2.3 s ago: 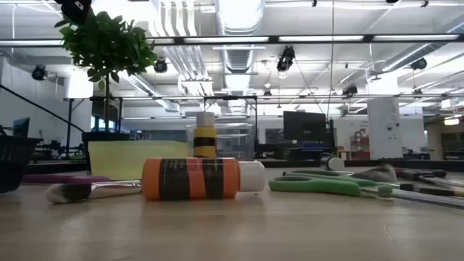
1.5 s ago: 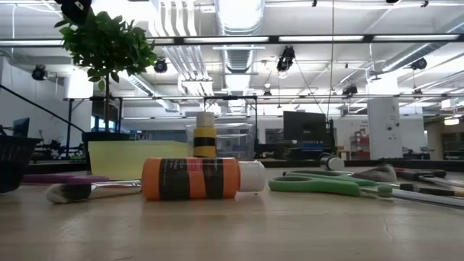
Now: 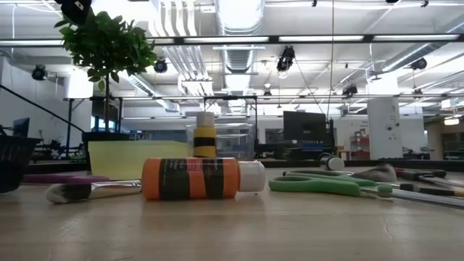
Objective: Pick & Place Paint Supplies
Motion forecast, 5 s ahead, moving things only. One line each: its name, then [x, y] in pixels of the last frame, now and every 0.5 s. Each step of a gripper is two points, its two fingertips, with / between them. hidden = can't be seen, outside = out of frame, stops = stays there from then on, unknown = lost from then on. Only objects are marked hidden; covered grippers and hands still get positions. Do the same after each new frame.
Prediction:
robot's left gripper: outside outside outside outside outside [136, 4]/[134, 2] outside [187, 26]/[174, 26] [201, 73]/[185, 74] [213, 92]/[199, 94] [212, 103]/[196, 105]
robot's right gripper: outside outside outside outside outside outside outside outside outside outside outside/[361, 4]

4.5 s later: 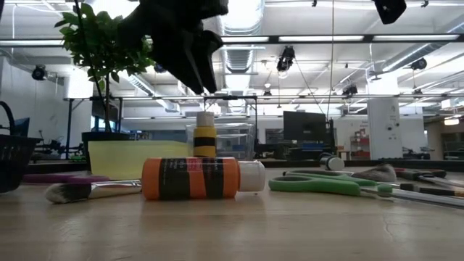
yellow paint bottle with black stripes: [205, 145] [205, 145] [205, 145] [206, 144] [182, 117] [152, 84] [65, 57] [9, 78] [2, 113] [2, 130] [3, 135]
robot's left gripper: [213, 92]/[199, 94] [212, 103]/[196, 105] [215, 115]/[203, 118] [214, 125]/[204, 128] [213, 125]/[209, 126] [183, 81]/[178, 76] [76, 28]/[63, 12] [15, 55]/outside outside [2, 111]/outside [6, 114]/outside
robot's right gripper: outside outside/[361, 4] outside/[360, 9] outside/[360, 9] outside/[360, 10] outside/[360, 14] outside/[360, 13] outside/[358, 7] stops

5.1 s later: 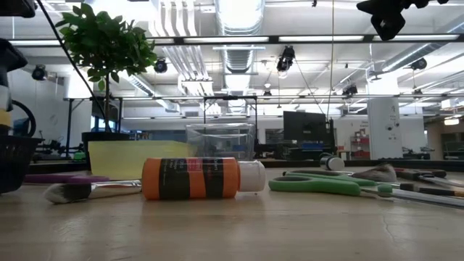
robot's left gripper: [12, 109]/outside [58, 73]/[33, 57] outside [177, 49]/[166, 39] [197, 114]/[182, 113] [180, 138]/[161, 131] [177, 164]/[158, 166] [175, 178]/[158, 184] [180, 173]/[163, 178] [201, 159]/[191, 160] [228, 131]/[224, 123]
robot's right gripper: outside/[358, 8] outside/[358, 7] [354, 10]/[338, 35] outside outside outside stops

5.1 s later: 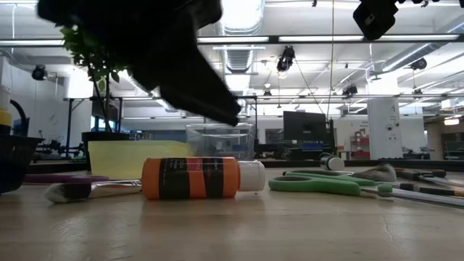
orange paint bottle with black stripes: [202, 178] [202, 178] [202, 178] [201, 178] [199, 177] [234, 143] [217, 56] [241, 53] [262, 81] [267, 115] [262, 128]
robot's left gripper: [238, 121]/[238, 111] [268, 151]/[270, 160] [256, 161]/[260, 169] [254, 171]/[256, 176] [253, 188]/[255, 193] [292, 144]/[298, 143] [272, 14]/outside [274, 5]/outside [290, 45]/[293, 37] [293, 69]/[295, 63] [285, 94]/[287, 90]
robot's right gripper: outside outside outside outside outside outside/[359, 2] outside outside outside outside outside

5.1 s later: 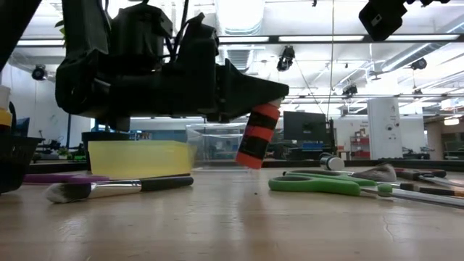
orange paint bottle with black stripes: [260, 130] [254, 144] [254, 141] [261, 80] [270, 2] hidden hidden hidden hidden hidden [336, 4]
robot's left gripper: [283, 93]/[286, 89] [279, 108]/[282, 106] [278, 120]/[281, 118] [275, 25]/[275, 15] outside outside outside outside outside outside outside
robot's right gripper: outside outside outside outside/[357, 6] outside/[331, 4] outside outside outside outside outside outside

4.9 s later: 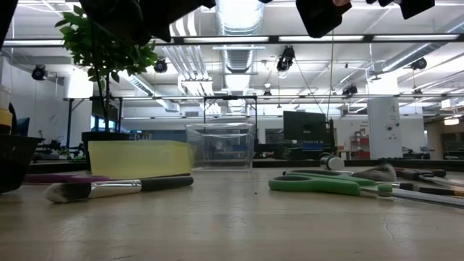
orange paint bottle with black stripes: [341, 1] [319, 17] [290, 52] [257, 107] [257, 125] [257, 143] stops
robot's left gripper: outside outside [294, 40]/[296, 34] [261, 85]/[265, 80] [263, 106]/[268, 102] [264, 119]/[268, 116] [262, 111]/[271, 105] [251, 88]/[255, 82] [262, 98]/[260, 93] [260, 116]/[259, 114] [262, 115]/[261, 114]
robot's right gripper: outside outside/[297, 0] outside outside outside outside outside outside outside outside/[346, 4] outside/[346, 5]

